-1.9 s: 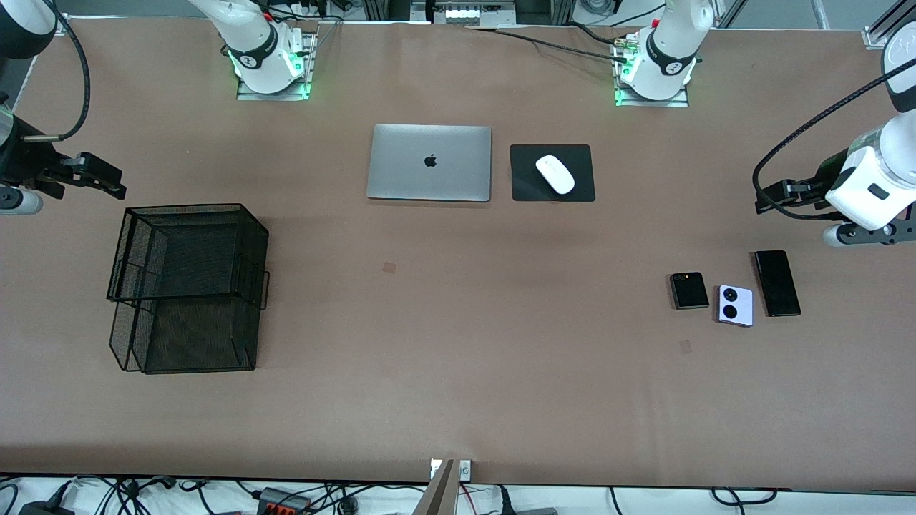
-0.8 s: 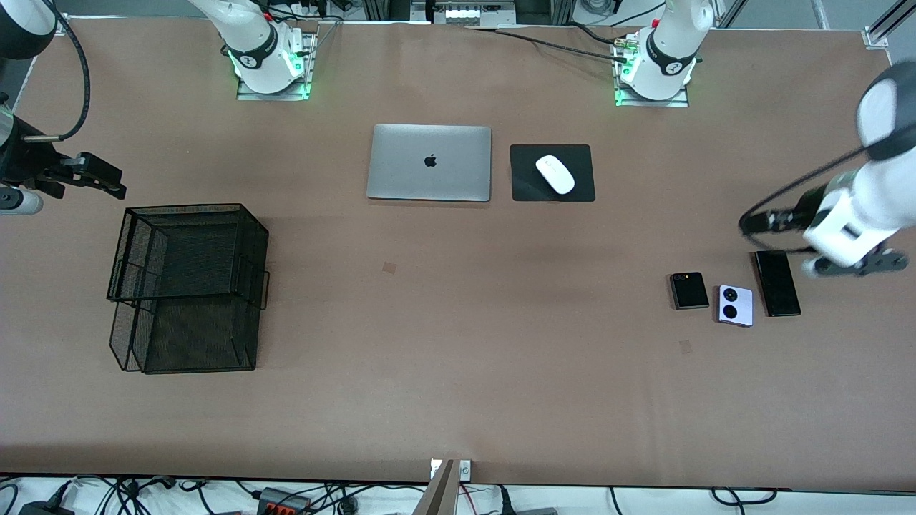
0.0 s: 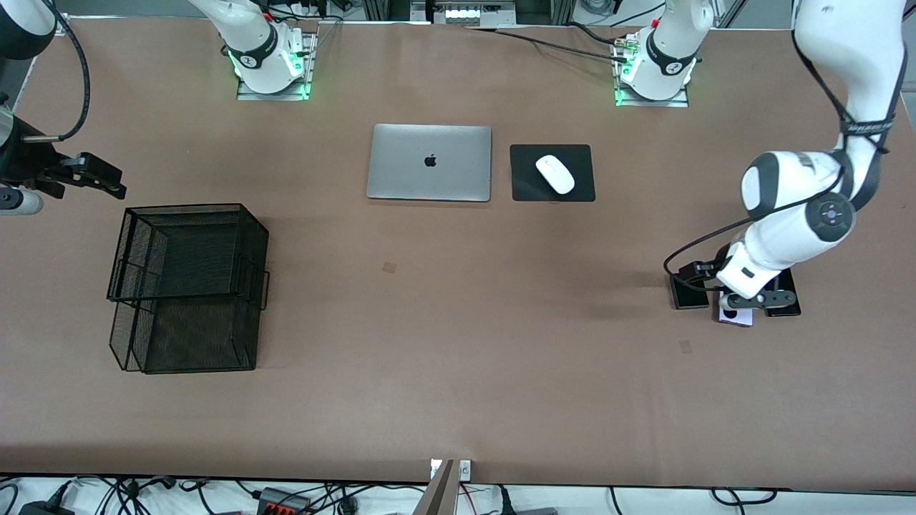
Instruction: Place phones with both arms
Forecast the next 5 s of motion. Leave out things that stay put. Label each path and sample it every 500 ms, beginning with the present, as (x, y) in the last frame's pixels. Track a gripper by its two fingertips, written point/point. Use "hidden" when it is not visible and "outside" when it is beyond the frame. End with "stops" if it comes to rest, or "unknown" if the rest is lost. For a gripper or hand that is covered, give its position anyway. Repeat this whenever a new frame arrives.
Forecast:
small black folded phone: (688, 290) (688, 290) (688, 290) (688, 290) (688, 290) (675, 290) (629, 288) (545, 289) (474, 293) (446, 291) (426, 288)
robot's left gripper: (683, 281)/(721, 278) (674, 288)/(711, 286) (671, 290)/(706, 289) (673, 291)/(702, 290) (673, 291)/(702, 291) (666, 289)/(695, 289) (617, 292)/(645, 285) (517, 292)/(546, 280) (457, 297)/(487, 286) (422, 299)/(453, 297) (409, 284)/(440, 285)
robot's right gripper: (65, 194)/(121, 194) (69, 191)/(124, 191) (72, 193)/(127, 193) (72, 193)/(127, 193) (72, 193)/(127, 193) (72, 193)/(128, 193) (78, 198)/(132, 198) (82, 203)/(136, 203) (95, 208)/(148, 207) (155, 230)/(205, 223) (182, 239)/(229, 231)

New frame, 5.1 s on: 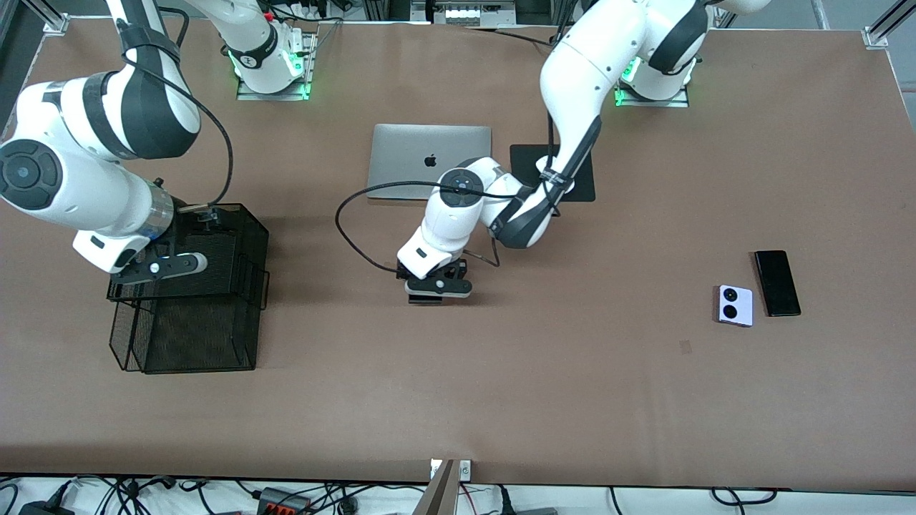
robot's left gripper: (407, 283)/(438, 285) (405, 284)/(435, 287) (403, 288)/(438, 291) (406, 292)/(444, 295) (480, 311)/(524, 317) (547, 322)/(591, 332) (644, 314)/(681, 325) (694, 315)/(735, 325) (703, 315)/(741, 323) (725, 311)/(763, 320) (720, 306)/(756, 314)
robot's right gripper: (184, 240)/(232, 232) (198, 242)/(244, 233) (210, 245)/(255, 236) (212, 245)/(257, 236) (229, 252)/(273, 241) (310, 277)/(350, 266) (375, 292)/(413, 284) (392, 301)/(430, 296) (400, 298)/(437, 294) stops

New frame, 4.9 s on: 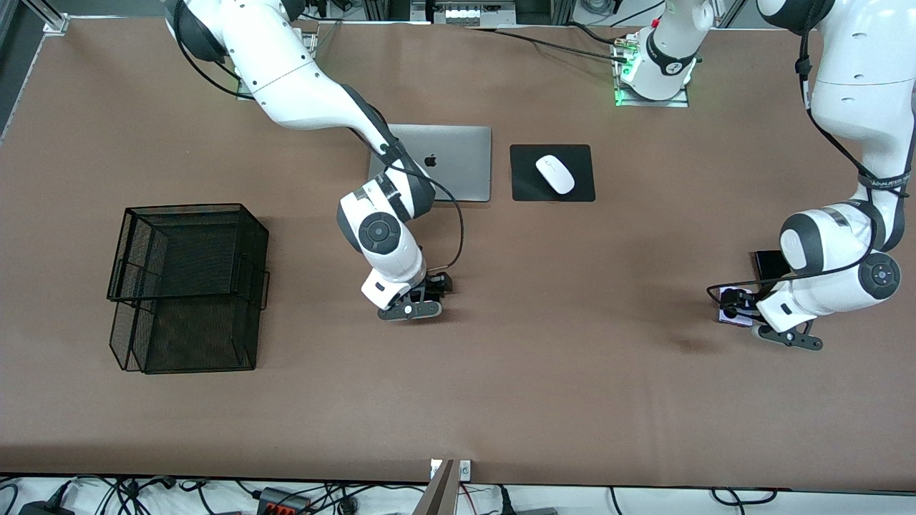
small black folded phone: (424, 295) (380, 297) (336, 300) (290, 300) (204, 262) (166, 259) (155, 259) stops
lilac folded phone: (736, 305) (736, 305) (736, 305) (735, 304) (708, 299) (621, 292) (538, 296) (466, 310) (428, 310) (419, 295) (422, 286)
robot's left gripper: (721, 306)/(758, 315) (717, 305)/(754, 314) (715, 305)/(751, 313) (717, 307)/(749, 314) (690, 299)/(720, 305) (603, 298)/(631, 298) (520, 299)/(548, 293) (444, 319)/(470, 307) (413, 326)/(434, 310) (398, 300)/(429, 297) (400, 285)/(433, 290)
robot's right gripper: (403, 298)/(440, 294) (407, 299)/(437, 295) (384, 306)/(417, 304) (266, 300)/(302, 298) (186, 260)/(224, 256) (133, 256)/(168, 254) (143, 260)/(177, 259) (129, 262)/(169, 261) (99, 282)/(148, 278) (155, 288)/(203, 284) (178, 291)/(223, 287)

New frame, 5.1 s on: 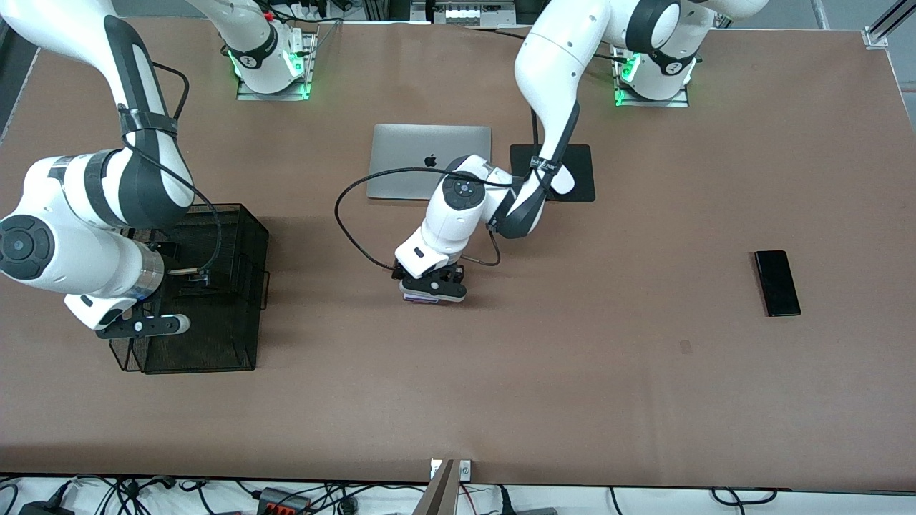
lilac folded phone: (424, 285) (428, 280) (428, 280) (428, 280) (428, 280) (428, 280) (428, 280) (428, 280) (428, 280) (427, 280) (395, 293)
robot's left gripper: (402, 285)/(435, 290) (407, 278)/(439, 281) (407, 282)/(445, 285) (469, 314)/(511, 315) (562, 292)/(605, 298) (662, 296)/(706, 298) (734, 299)/(776, 305) (756, 294)/(796, 302) (764, 288)/(804, 293) (760, 281)/(795, 282) (759, 278)/(794, 279)
robot's right gripper: (178, 291)/(224, 287) (196, 290)/(242, 285) (205, 293)/(250, 288) (236, 297)/(281, 287) (339, 309)/(378, 293) (403, 304)/(438, 287) (415, 295)/(450, 280) (412, 295)/(446, 280) (411, 294)/(445, 280) (410, 291)/(441, 281) (391, 299)/(424, 290)

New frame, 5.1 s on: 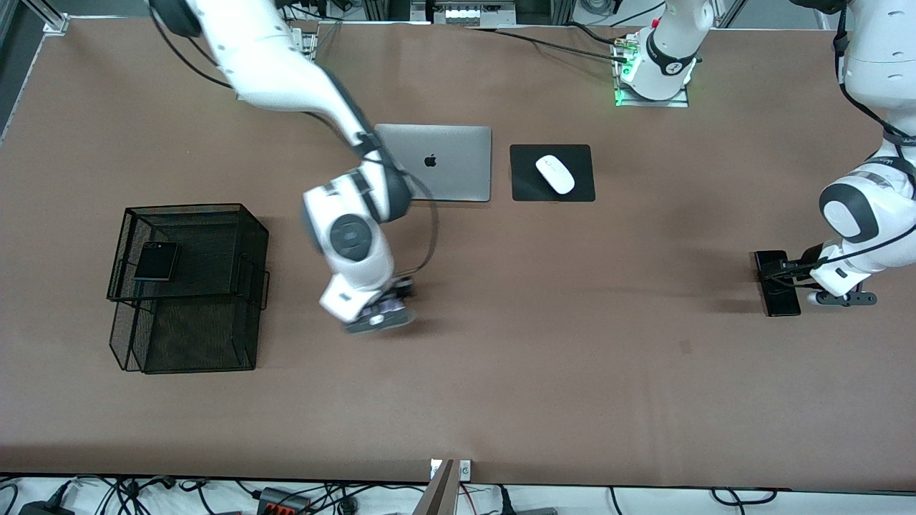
lilac folded phone: (384, 298) (256, 313) (192, 318) (199, 330) (204, 329) (208, 328) stops
long black smartphone: (776, 283) (776, 283) (776, 283) (771, 285) (702, 285) (624, 284) (515, 280) (454, 293) (416, 295) (406, 292) (405, 288)
robot's left gripper: (760, 277)/(795, 278) (760, 275)/(794, 275) (756, 276)/(789, 275) (756, 277)/(783, 278) (704, 273)/(730, 270) (600, 281)/(623, 270) (493, 279)/(517, 266) (429, 294)/(456, 284) (385, 286)/(415, 284) (388, 285)/(419, 288) (383, 276)/(413, 280)
robot's right gripper: (365, 306)/(399, 300) (237, 317)/(276, 318) (174, 321)/(213, 322) (182, 336)/(220, 336) (190, 332)/(227, 331) (187, 331)/(229, 330) (163, 332)/(209, 331) (129, 313)/(179, 313) (126, 300)/(176, 301) (130, 289)/(179, 290) (139, 287)/(187, 288)

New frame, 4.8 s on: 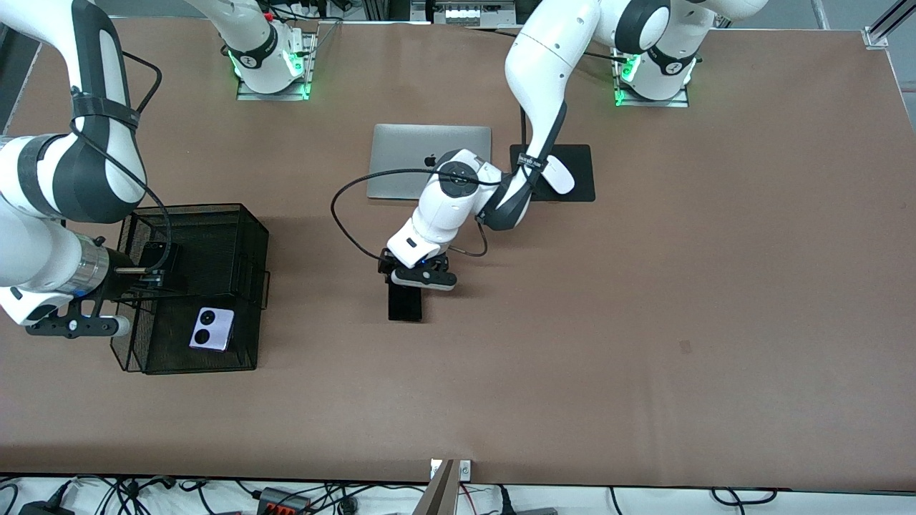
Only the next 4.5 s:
robot's left gripper: (386, 279)/(416, 283) (385, 275)/(415, 280) (383, 274)/(419, 281) (397, 299)/(436, 304) (469, 318)/(512, 324) (566, 305)/(609, 308) (652, 282)/(695, 284) (719, 261)/(765, 259) (761, 242)/(811, 237) (768, 236)/(819, 231)
robot's right gripper: (135, 288)/(183, 289) (144, 288)/(192, 288) (172, 289)/(219, 286) (209, 291)/(256, 285) (261, 287)/(306, 280) (342, 285)/(384, 286) (378, 289)/(415, 293) (384, 289)/(421, 293) stops

